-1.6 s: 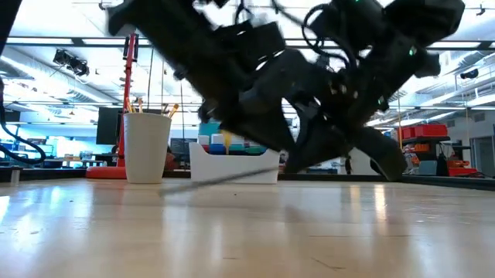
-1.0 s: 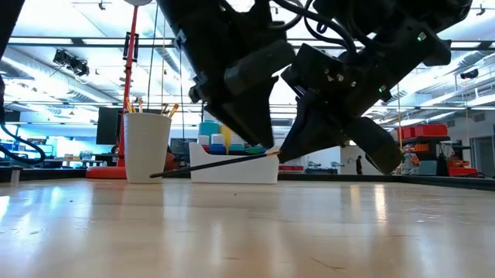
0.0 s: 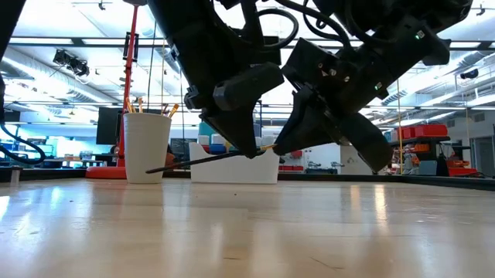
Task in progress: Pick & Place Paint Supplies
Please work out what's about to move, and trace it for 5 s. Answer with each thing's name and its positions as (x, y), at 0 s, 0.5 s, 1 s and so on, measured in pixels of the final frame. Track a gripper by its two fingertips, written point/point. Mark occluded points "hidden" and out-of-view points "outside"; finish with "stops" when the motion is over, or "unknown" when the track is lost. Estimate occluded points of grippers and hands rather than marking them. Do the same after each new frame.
black-handled paintbrush: (216, 158) (190, 97) (173, 50) (167, 53) (148, 99) (155, 141) stops
robot's left gripper: (249, 155)/(251, 156) (217, 152)/(218, 153) (194, 34)/(195, 34) (182, 34)/(183, 34) (159, 77)/(162, 78) (161, 93)/(167, 94) (179, 65)/(183, 67) (201, 13)/(202, 13) outside outside outside
robot's right gripper: (276, 151)/(275, 150) (282, 158)/(278, 146) (283, 167)/(275, 155) (286, 170)/(278, 158) (285, 170)/(278, 157) (287, 172)/(277, 160) (284, 169)/(276, 158) (268, 151)/(262, 145) (256, 114)/(255, 114) outside outside

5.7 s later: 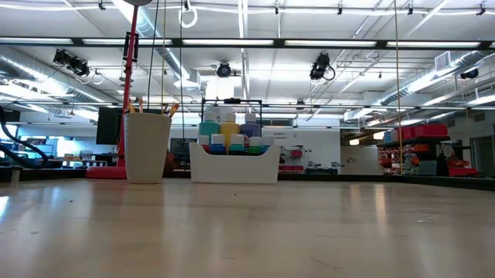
robot's left gripper: outside outside outside outside (114, 15)/(113, 14) (120, 35)/(119, 35) (120, 40)/(119, 40) stops
robot's right gripper: outside outside outside outside outside outside outside (448, 21)/(447, 22) (430, 52)/(429, 53) stops

